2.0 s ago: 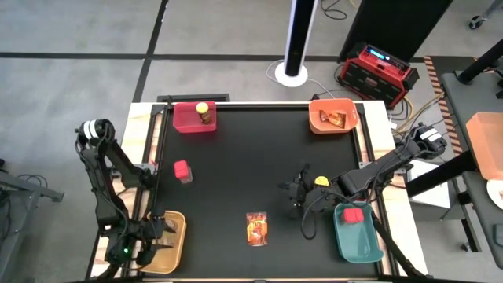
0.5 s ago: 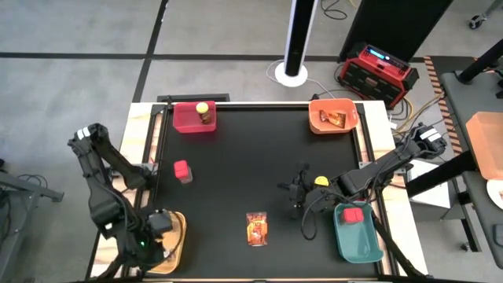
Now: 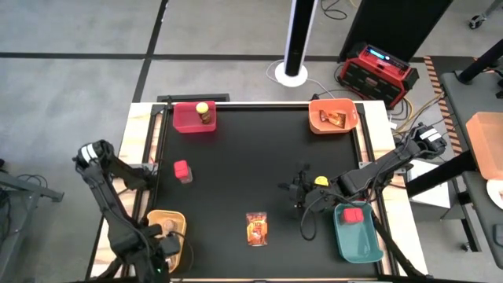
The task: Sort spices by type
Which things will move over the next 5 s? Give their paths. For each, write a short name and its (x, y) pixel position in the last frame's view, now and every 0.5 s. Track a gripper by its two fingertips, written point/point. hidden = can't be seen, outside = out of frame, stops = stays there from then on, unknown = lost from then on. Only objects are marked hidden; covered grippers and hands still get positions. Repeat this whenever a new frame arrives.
left gripper: (160, 231)/(172, 242) (155, 226)/(167, 239) (155, 229)/(166, 240) (154, 227)/(166, 239) stops

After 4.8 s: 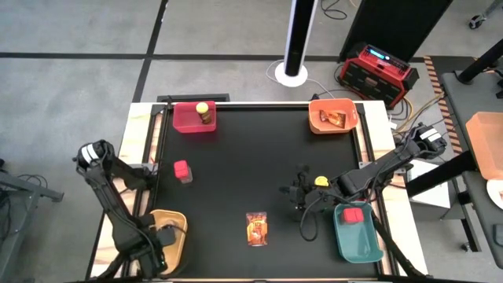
left gripper: (152, 222)/(165, 235) (151, 231)/(163, 244) (150, 240)/(161, 253) (152, 246)/(160, 259) (154, 250)/(160, 263) (156, 237)/(167, 252) (159, 222)/(175, 237) (159, 224)/(174, 239) (158, 222)/(172, 238) (157, 222)/(171, 238) (159, 226)/(173, 242)

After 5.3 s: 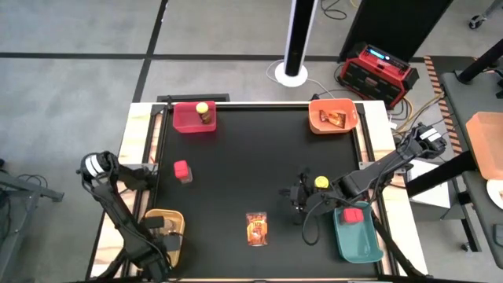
left gripper: (158, 223)/(172, 239) (152, 219)/(168, 233) (153, 220)/(167, 235) (153, 222)/(166, 237) (154, 223)/(166, 237) (155, 223)/(166, 237) (154, 225)/(165, 238) stops

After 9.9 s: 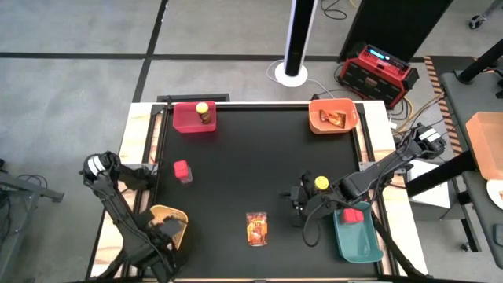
left gripper: (149, 216)/(164, 233) (144, 234)/(164, 244) (150, 239)/(170, 247) (158, 238)/(176, 247) (163, 235)/(180, 246) (150, 232)/(170, 244) (155, 226)/(171, 238) (157, 223)/(172, 235) stops

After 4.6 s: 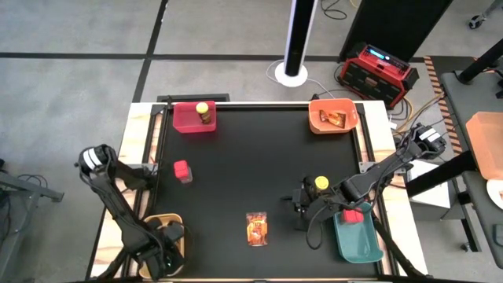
left gripper: (156, 224)/(173, 233) (157, 224)/(173, 234) (158, 223)/(174, 234) (154, 222)/(171, 234) (151, 223)/(168, 235) (148, 225)/(164, 237) stops

